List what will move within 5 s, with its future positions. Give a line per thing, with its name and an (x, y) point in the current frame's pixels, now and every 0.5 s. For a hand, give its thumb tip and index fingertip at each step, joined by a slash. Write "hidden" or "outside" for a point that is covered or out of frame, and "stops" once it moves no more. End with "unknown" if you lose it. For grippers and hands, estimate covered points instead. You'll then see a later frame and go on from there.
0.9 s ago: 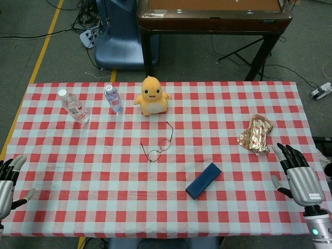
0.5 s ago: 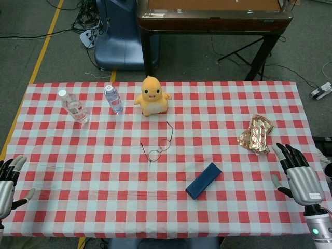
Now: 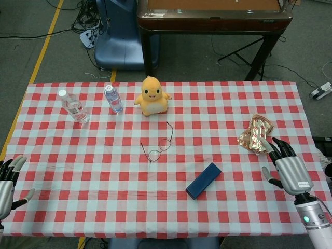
left robot hand: (34, 190)/(25, 158) (32, 190)/(23, 158) (29, 191)/(21, 159) (26, 191)/(17, 160) (23, 192)/(13, 161) (20, 194)/(10, 163) (18, 195)/(8, 164) (19, 195)/(8, 163) (20, 194)/(10, 162) (19, 195)/(9, 164) (17, 196)/(7, 165)
right robot hand: (264, 168)/(260, 139) (230, 151)/(218, 131) (202, 144)/(188, 126) (187, 136)/(174, 120) (174, 146)/(159, 132) (167, 156)/(153, 143) (165, 159)/(151, 146) (165, 154)/(153, 140) (158, 154)/(142, 138) (152, 164)/(135, 150) (154, 164)/(138, 150)

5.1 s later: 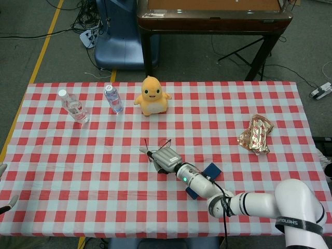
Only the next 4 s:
left robot hand: (17, 196)/(6, 165) (18, 196)/(7, 165) (18, 196)/(7, 165) (18, 196)/(8, 165) (19, 196)/(8, 165) (19, 196)/(8, 165) (19, 196)/(8, 165) (20, 194)/(9, 163) (25, 191)/(16, 160)
right robot hand: (155, 163)/(140, 149) (160, 159)/(148, 145) (164, 156)/(152, 144) (166, 155)/(154, 143) (170, 156)/(158, 144) (172, 156)/(160, 144) (174, 155)/(162, 142) (189, 148)/(176, 132) (219, 146)/(208, 126)

